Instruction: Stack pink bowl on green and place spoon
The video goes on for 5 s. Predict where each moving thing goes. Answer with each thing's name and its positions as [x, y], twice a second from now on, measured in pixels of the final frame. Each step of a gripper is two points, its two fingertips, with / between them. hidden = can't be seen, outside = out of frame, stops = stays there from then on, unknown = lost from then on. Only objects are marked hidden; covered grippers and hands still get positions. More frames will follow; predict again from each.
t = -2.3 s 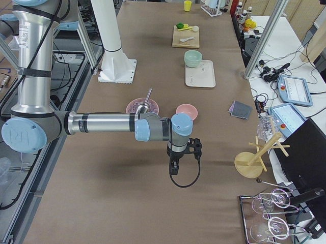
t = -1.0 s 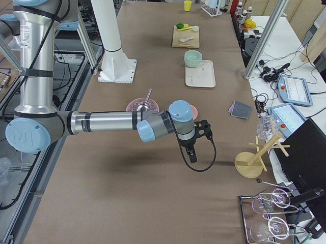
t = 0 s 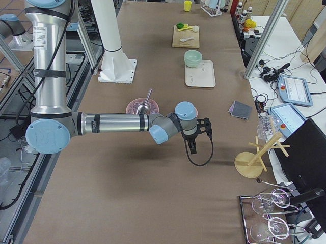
small pink bowl: [187, 112] [187, 113] [188, 113] [189, 113] [194, 102] [201, 86] [202, 67] [200, 58] [197, 55] [194, 53] [194, 54]
robot's right gripper: [191, 137]/[194, 152] [191, 119]/[191, 132] [189, 115]/[189, 125] [188, 121]/[188, 122] [192, 118]/[192, 118] [201, 95]/[201, 96] [201, 73]/[201, 74] [197, 60]/[197, 60] [194, 57]/[194, 57] [193, 59]/[193, 60] [192, 60]/[192, 61]

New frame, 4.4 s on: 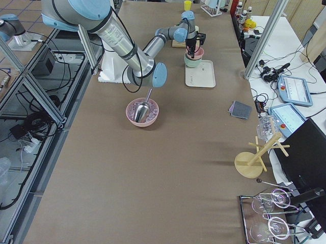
robot's left gripper: [199, 0]/[194, 5] [199, 0]/[194, 5] [199, 0]/[194, 5] [199, 0]/[194, 5] [199, 0]/[194, 5] [199, 3]/[195, 7] [195, 17]/[194, 20] [191, 30]/[192, 33] [190, 31]/[192, 35] [188, 35]/[192, 38] [188, 39]/[191, 42]
robot's right gripper: [193, 59]/[193, 59] [192, 60]/[192, 60] [191, 61]/[191, 61] [192, 60]/[191, 61] [193, 57]/[192, 62] [199, 57]/[196, 66] [207, 78]/[206, 87] [212, 101]/[213, 112] [212, 126]/[215, 141] [198, 155]/[199, 173] [193, 163]/[193, 180]

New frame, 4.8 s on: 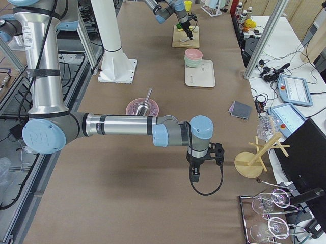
white spoon: [186, 39] [186, 39] [186, 39] [188, 40] [192, 42] [196, 43] [195, 49] [195, 52] [196, 54] stops
robot's left gripper: [189, 37]/[191, 41] [188, 39]/[190, 42] [188, 40]/[189, 42] [189, 41]/[190, 42] [192, 42]/[193, 43] [198, 44]/[199, 45] [199, 50]/[200, 51] [195, 55]/[196, 56] [195, 54]/[197, 57] [196, 46]/[198, 52] [202, 23]/[200, 30]
robot's right gripper: [193, 162]/[194, 180] [193, 163]/[193, 180] [193, 163]/[193, 180] [193, 163]/[193, 180] [189, 166]/[189, 184] [184, 169]/[183, 187] stops

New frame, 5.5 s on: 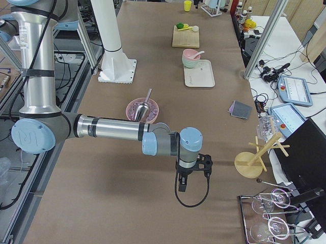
robot's left gripper: [201, 5]/[197, 10] outside/[187, 3] outside/[183, 4] outside/[185, 3] stops
robot's right gripper: [183, 170]/[181, 188] [183, 170]/[182, 188] [184, 170]/[183, 188] [184, 169]/[183, 187] [185, 168]/[184, 186] [184, 169]/[183, 187] [182, 174]/[181, 192] [179, 176]/[179, 194] stops

